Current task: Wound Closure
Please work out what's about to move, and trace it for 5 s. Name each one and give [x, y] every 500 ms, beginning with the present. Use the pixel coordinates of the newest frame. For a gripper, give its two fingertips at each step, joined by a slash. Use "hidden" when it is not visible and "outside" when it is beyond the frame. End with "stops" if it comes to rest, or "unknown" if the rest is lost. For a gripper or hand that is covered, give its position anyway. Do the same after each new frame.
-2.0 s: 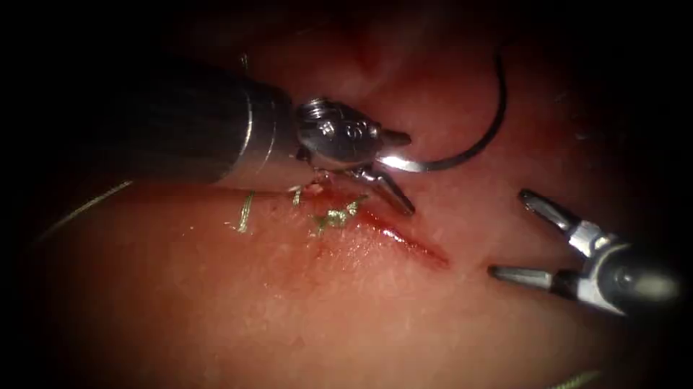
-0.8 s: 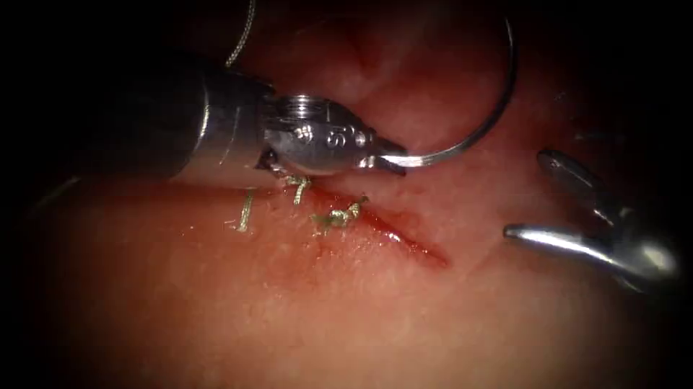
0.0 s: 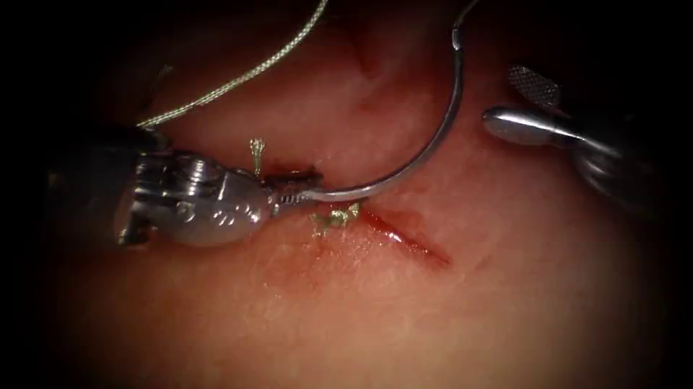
curved suture needle: [410, 147] [416, 146] [422, 148] [429, 159] [437, 180] [419, 191] [395, 199] [380, 205] [367, 200] [372, 163] [380, 169]
green suture thread: [245, 77] [243, 77] [243, 78] [248, 78] [261, 75] [269, 69] [276, 62] [411, 134] [498, 200] [428, 227] [422, 227]
left gripper: [321, 175]/[315, 199] [322, 172]/[317, 193] [327, 175]/[321, 197] [325, 164]/[315, 221] [315, 135]/[299, 268] [342, 142]/[331, 269] [378, 158]/[376, 258] [383, 183]/[382, 243] [388, 192]/[387, 218] [400, 149]/[400, 174] [408, 164]/[406, 186]
right gripper: [511, 73]/[484, 117] [478, 79]/[456, 132] [451, 116]/[443, 150] [445, 141]/[444, 166] [460, 155]/[459, 180] [446, 160]/[446, 187] [423, 163]/[426, 192] [419, 154]/[421, 221] [424, 146]/[423, 243] [463, 123]/[428, 213] [422, 66]/[366, 149]

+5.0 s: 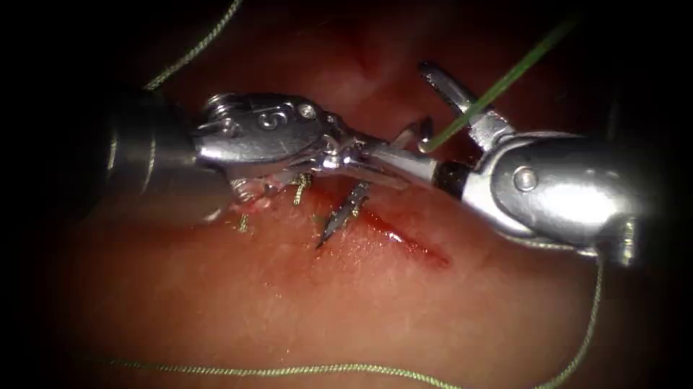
curved suture needle: [380, 169] [394, 174] [469, 143] [469, 163] [457, 166] [445, 169] [425, 193] [401, 231] [385, 262] [387, 273] [412, 264]
green suture thread: [422, 227] [422, 227] [412, 303] [374, 238] [378, 233] [383, 229] [381, 219] [376, 205] [369, 208] [373, 211] [382, 215]
left gripper: [408, 164]/[406, 186] [416, 161]/[417, 185] [380, 115]/[389, 217] [395, 240]/[400, 295] [387, 247]/[391, 296] [378, 254]/[382, 297] [374, 257]/[377, 297] [373, 258]/[376, 295] [373, 261]/[376, 296] stops
right gripper: [422, 66]/[366, 149] [415, 86]/[392, 119] [495, 73]/[472, 103] [485, 89]/[469, 118] [469, 97]/[454, 125] [453, 105]/[438, 132] [427, 132]/[412, 161] [395, 171]/[378, 204] [377, 202]/[358, 239] [382, 219]/[361, 256] [405, 211]/[384, 251]

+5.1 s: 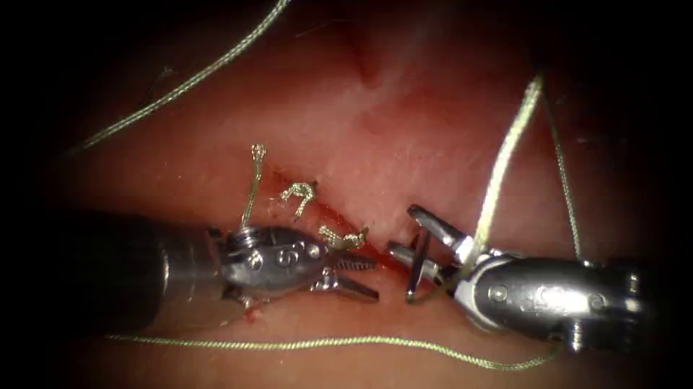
curved suture needle: [418, 261] [432, 216] [434, 187] [445, 171] [453, 171] [453, 166] [451, 155] [449, 144] [435, 166] [419, 197] [403, 228]
green suture thread: [384, 216] [384, 209] [380, 199] [379, 194] [382, 194] [384, 193] [384, 191] [384, 189] [379, 188] [371, 186] [364, 184]
left gripper: [375, 264]/[378, 298] [379, 269]/[383, 302] [381, 275]/[385, 305] stops
right gripper: [410, 209]/[389, 249] [429, 166]/[412, 197] [430, 135]/[412, 163] [449, 118]/[432, 142] [464, 118]/[448, 140] [462, 114]/[447, 133] [457, 103]/[442, 119] [452, 91]/[436, 105] [434, 112]/[421, 125] [413, 141]/[403, 153] [393, 170]/[385, 181]

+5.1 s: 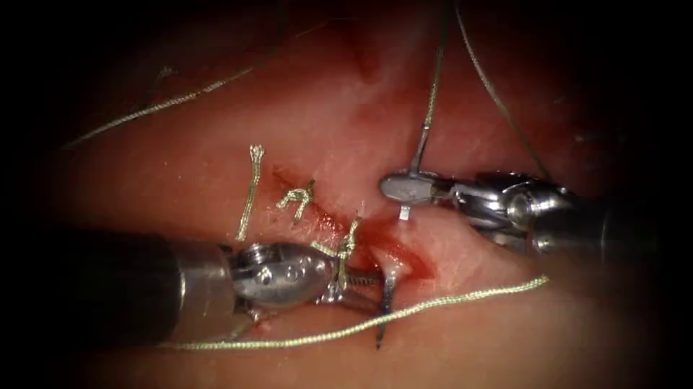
curved suture needle: [400, 234] [398, 247] [398, 272] [409, 259] [408, 243] [406, 251] [412, 244] [398, 264] [402, 335] [402, 289] [422, 71]
green suture thread: [363, 184] [363, 189] [363, 194] [363, 200] [363, 205] [363, 205] [357, 205] [363, 203] [355, 190] [335, 176] [385, 191]
left gripper: [381, 280]/[384, 308] [378, 280]/[381, 309] [375, 287]/[374, 322] [372, 283]/[358, 326] [397, 290]/[377, 328] [408, 298]/[384, 330] [414, 314]/[402, 334] [390, 321]/[379, 338] outside outside [455, 24]/[453, 75]
right gripper: [389, 176]/[381, 187] [384, 194]/[377, 203] [379, 216]/[371, 226] [403, 192]/[388, 232] [458, 183]/[447, 225] [448, 198]/[440, 241] [439, 207]/[430, 254] [441, 211]/[432, 257] [444, 219]/[435, 265] [447, 229]/[438, 278] [450, 245]/[442, 295]

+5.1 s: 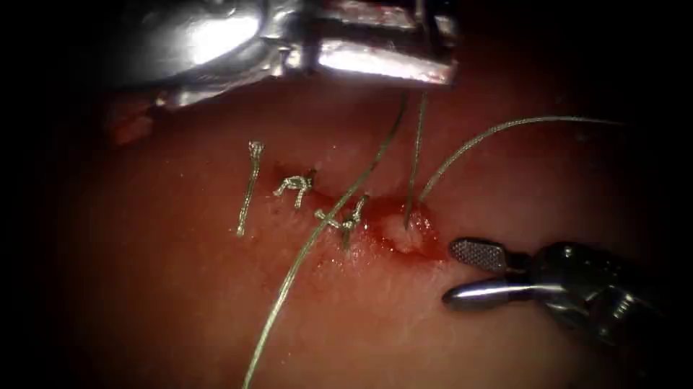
curved suture needle: [426, 27] [405, 27] [408, 161] [417, 227] [429, 247] [433, 247] [436, 251] [449, 242] [462, 234] [462, 217] [454, 212]
green suture thread: [395, 194] [395, 189] [395, 185] [397, 182] [401, 178] [401, 178] [401, 178] [403, 181] [406, 183] [406, 188] [406, 193]
left gripper: [455, 24]/[453, 75] [423, 28]/[422, 76] [413, 224]/[408, 259] [417, 314]/[410, 341] [431, 334]/[423, 357] [437, 345]/[429, 367] [440, 350]/[432, 374] [404, 317]/[395, 349] [368, 284]/[357, 324] [369, 231]/[366, 248] [375, 221]/[373, 232]
right gripper: [450, 249]/[443, 298] [456, 228]/[445, 276] [478, 224]/[471, 272] [470, 216]/[465, 256] [442, 205]/[436, 233] [420, 213]/[416, 240] [409, 223]/[403, 246] [424, 201]/[419, 221] [439, 179]/[434, 195] [442, 148]/[434, 167] [441, 136]/[430, 158]

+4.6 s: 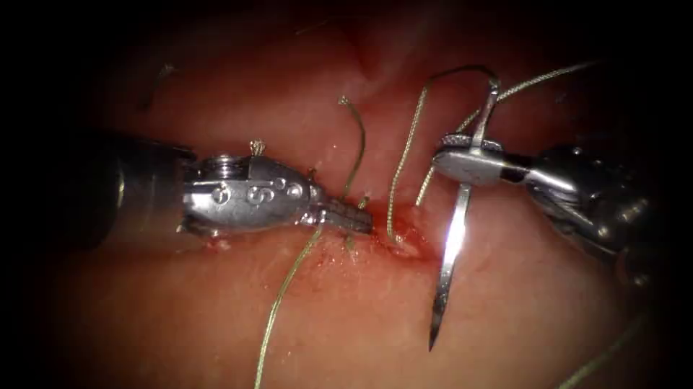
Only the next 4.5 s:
curved suture needle: [461, 213] [453, 212] [452, 199] [440, 171] [437, 164] [433, 170] [429, 177] [425, 180] [419, 186] [412, 192]
green suture thread: [406, 189] [406, 194] [409, 194] [405, 196] [401, 200] [401, 203] [406, 200] [402, 202] [394, 203] [385, 203]
left gripper: [371, 219]/[370, 230] [376, 221]/[374, 232] [396, 225]/[394, 237] [388, 230]/[386, 241] [392, 245]/[389, 256] [390, 268]/[387, 278] [395, 256]/[391, 264] [381, 270]/[375, 277] [363, 281]/[357, 288] [348, 286]/[340, 295]
right gripper: [442, 142]/[433, 161] [441, 135]/[429, 157] [444, 117]/[432, 138] [435, 90]/[424, 109] [435, 82]/[422, 102] [435, 86]/[422, 106] [429, 96]/[416, 115] [427, 97]/[413, 115] [419, 102]/[407, 122] [402, 115]/[394, 135]

